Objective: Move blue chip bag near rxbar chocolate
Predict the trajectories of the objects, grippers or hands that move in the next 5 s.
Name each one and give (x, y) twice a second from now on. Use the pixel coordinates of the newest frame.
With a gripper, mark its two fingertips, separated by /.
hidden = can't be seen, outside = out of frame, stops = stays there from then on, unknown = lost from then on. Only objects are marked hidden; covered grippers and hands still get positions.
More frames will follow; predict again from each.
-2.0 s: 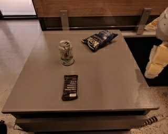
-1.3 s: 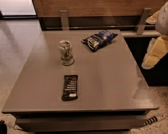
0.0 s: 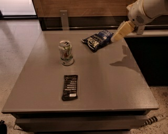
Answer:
blue chip bag: (99, 40) (99, 40) (99, 40) (99, 40) (99, 40) (99, 40) (99, 40) (98, 38) (97, 36) stops
robot gripper with yellow fingers: (112, 41)/(127, 7) (112, 41)/(127, 8) (111, 42)/(123, 14) (108, 43)/(118, 20) (104, 43)/(115, 22) (100, 44)/(112, 25) (97, 46)/(110, 28) (97, 45)/(105, 33) (98, 42)/(100, 37) stops

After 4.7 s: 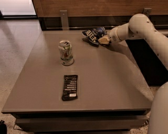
blue chip bag: (96, 35) (96, 35) (96, 35) (96, 35) (96, 35) (96, 35) (96, 35) (96, 35) (96, 33) (97, 27) (101, 23)
robot gripper with yellow fingers: (98, 41)/(100, 38) (98, 41)/(100, 38) (98, 41)/(100, 38) (98, 41)/(100, 38) (98, 41)/(100, 38) (98, 41)/(100, 38) (98, 41)/(100, 38) (98, 41)/(100, 38) (99, 38)/(100, 35) (101, 32)/(102, 29) (106, 29)/(107, 26)

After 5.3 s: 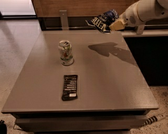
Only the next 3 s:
blue chip bag: (104, 21) (109, 25) (111, 31) (107, 48) (105, 66) (104, 75) (103, 76)
robot gripper with yellow fingers: (109, 27)/(111, 24) (114, 31)/(115, 28) (115, 38)/(117, 35) (112, 54)/(113, 51) (110, 72)/(112, 68) (110, 81)/(111, 78) (109, 82)/(111, 79)

